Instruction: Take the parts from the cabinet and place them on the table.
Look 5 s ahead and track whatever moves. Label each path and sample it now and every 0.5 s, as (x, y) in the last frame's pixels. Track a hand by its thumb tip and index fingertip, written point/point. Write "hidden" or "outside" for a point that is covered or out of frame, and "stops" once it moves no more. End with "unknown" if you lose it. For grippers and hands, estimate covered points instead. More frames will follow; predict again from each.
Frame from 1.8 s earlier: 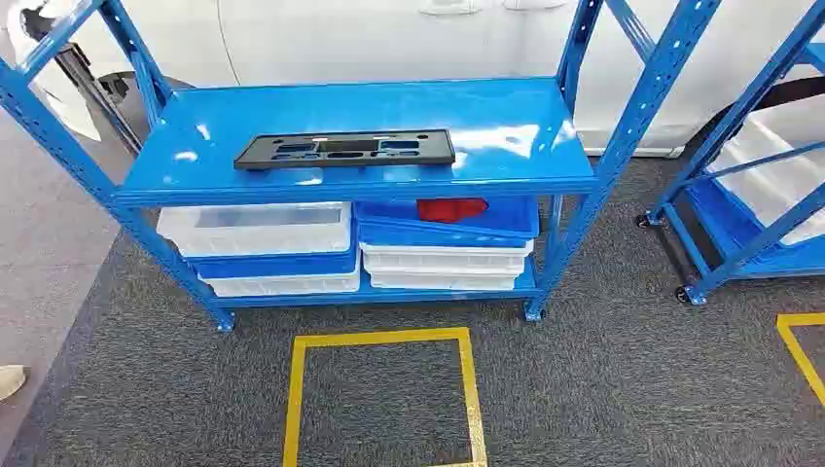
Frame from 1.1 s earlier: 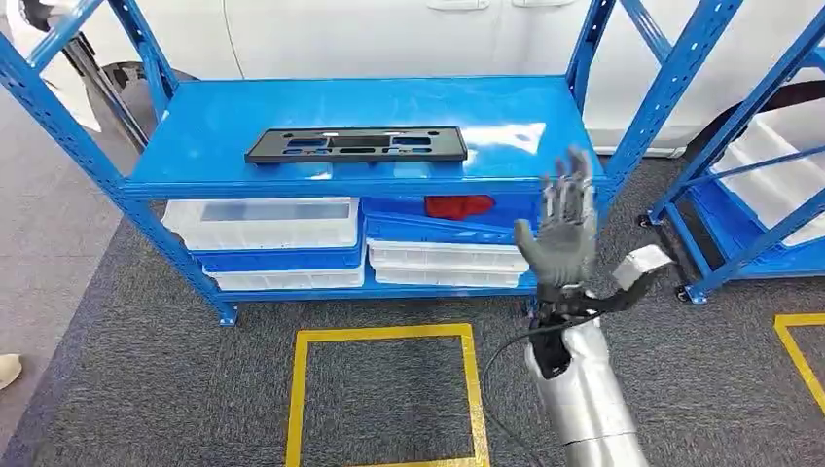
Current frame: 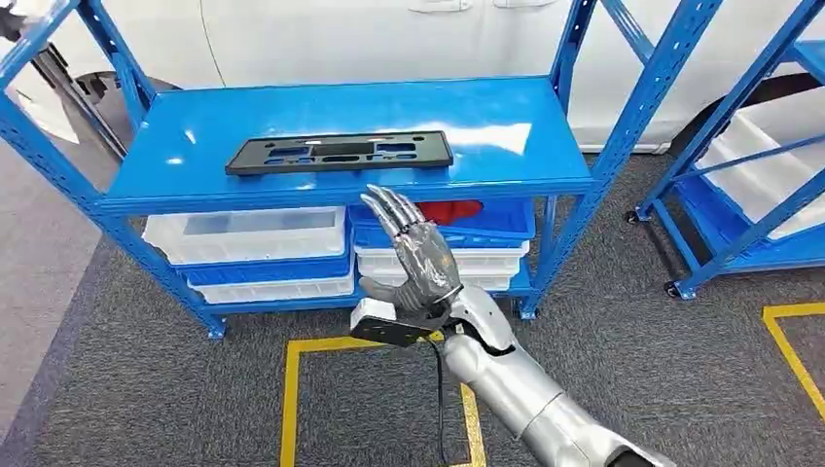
black license plate holder: (340, 152) (325, 153) (343, 153) (337, 159) (337, 172) (334, 192) (331, 210) (332, 226) (331, 242) (324, 252) (317, 259)
right robot hand: (361, 281)/(362, 195) (394, 262)/(378, 192) (399, 258)/(383, 190) (385, 259)/(366, 192) (380, 261)/(358, 195) (379, 262)/(357, 195) (378, 263)/(358, 196) (376, 266)/(357, 200) (371, 271)/(351, 208) (367, 274)/(345, 212) (364, 274)/(341, 214)

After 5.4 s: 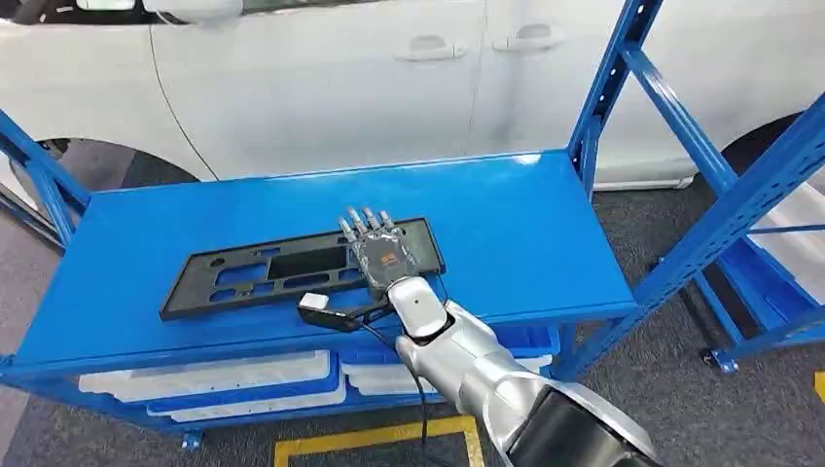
black license plate holder: (304, 268) (305, 271) (300, 270) (272, 242) (278, 212) (387, 224) (496, 237) (544, 229) (508, 198) (474, 190) (452, 192)
right robot hand: (365, 276)/(342, 221) (370, 280)/(362, 246) (368, 283)/(358, 246) (363, 270)/(349, 227) (358, 278)/(336, 227) (362, 339)/(331, 283) (365, 400)/(325, 340) (359, 431)/(308, 377) (337, 418)/(280, 375) (322, 405)/(268, 365) (320, 402)/(266, 362)

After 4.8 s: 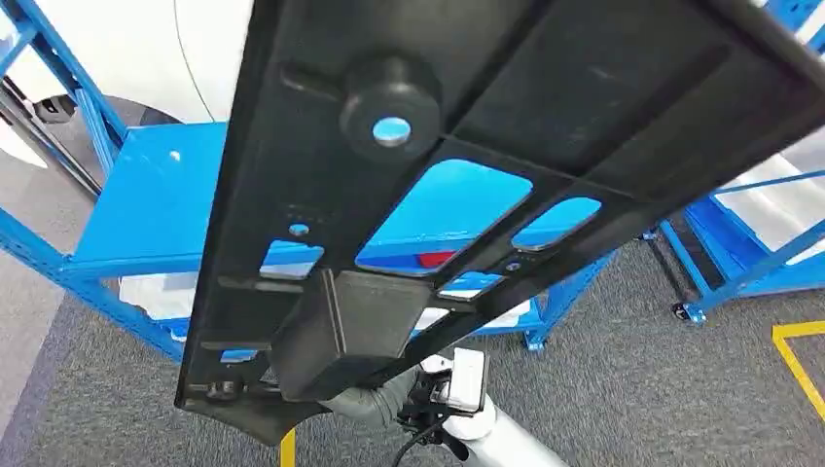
black license plate holder: (451, 191) (453, 194) (476, 205) (530, 227) (575, 244) (580, 236) (575, 224) (568, 213) (563, 210) (565, 214) (563, 217)
right robot hand: (317, 401)/(264, 361) (324, 404)/(270, 363) (338, 402)/(284, 359) (365, 394)/(311, 347) (387, 387)/(333, 338) (391, 384)/(335, 335) (383, 387)/(329, 338) (377, 387)/(323, 340) stops

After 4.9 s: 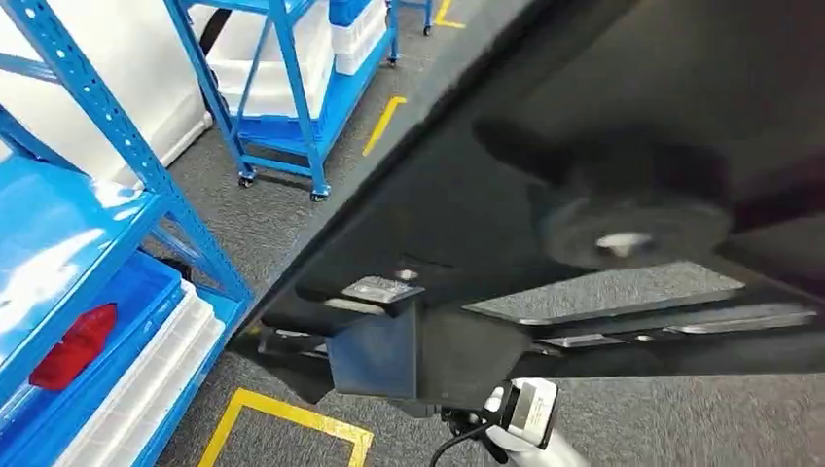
black license plate holder: (565, 219) (557, 209) (557, 209) (557, 209) (567, 214) (577, 219) (580, 224) (583, 228) (586, 232) (596, 226) (601, 225)
right robot hand: (375, 392)/(321, 343) (370, 381)/(316, 333) (367, 378)/(316, 330) (365, 375)/(316, 328) (372, 377)/(324, 329) (379, 379)/(333, 330) (388, 378)/(344, 329) (398, 377)/(355, 329) (407, 375)/(366, 328) (409, 363)/(369, 317) (411, 360)/(371, 313)

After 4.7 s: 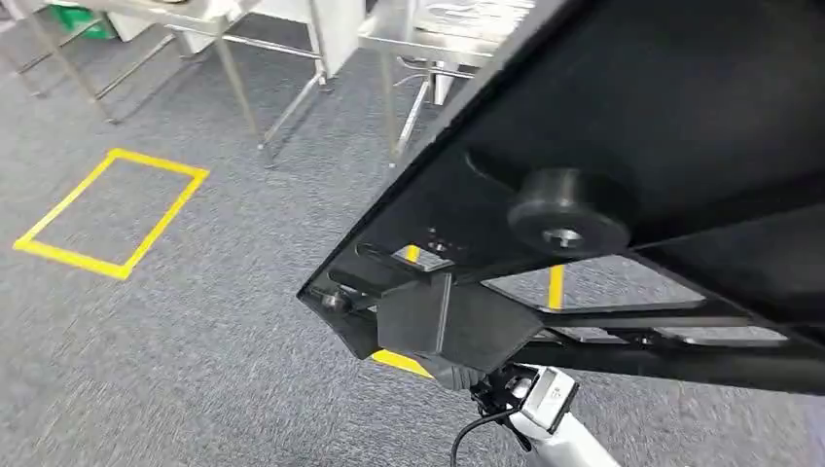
black license plate holder: (599, 223) (602, 226) (604, 228) (607, 231) (610, 233) (613, 235) (618, 243) (623, 250) (625, 254) (628, 258) (629, 261)
right robot hand: (410, 359)/(370, 312) (412, 360)/(371, 314) (414, 362)/(373, 315) (417, 362)/(375, 316) (420, 362)/(379, 316) (424, 362)/(383, 316) (428, 367)/(386, 319) (431, 373)/(387, 323) stops

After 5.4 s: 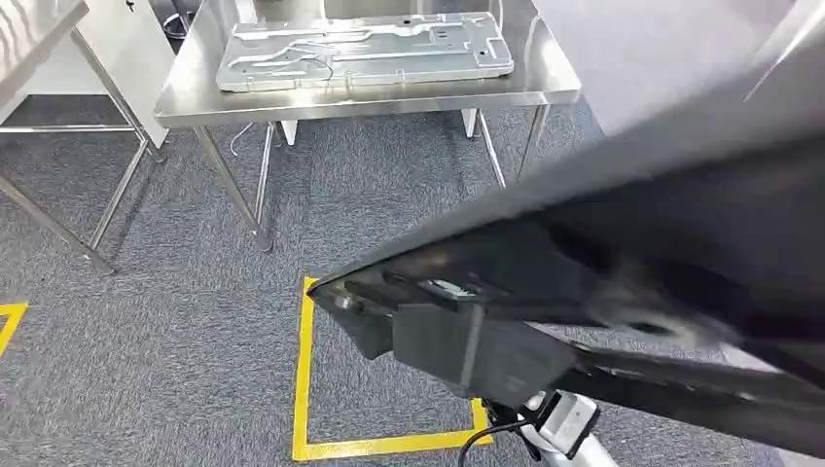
black license plate holder: (629, 258) (625, 248) (619, 245) (614, 239) (606, 232) (603, 235) (613, 237) (622, 240) (632, 243) (635, 244) (638, 261)
right robot hand: (436, 375)/(392, 324) (443, 365)/(404, 311) (434, 365)/(393, 310) (428, 362)/(388, 307) (425, 361)/(387, 307) (424, 368)/(384, 312) (431, 359)/(394, 304) (438, 350)/(403, 295) (445, 342)/(412, 286) (447, 342)/(414, 286) (450, 340)/(420, 283)

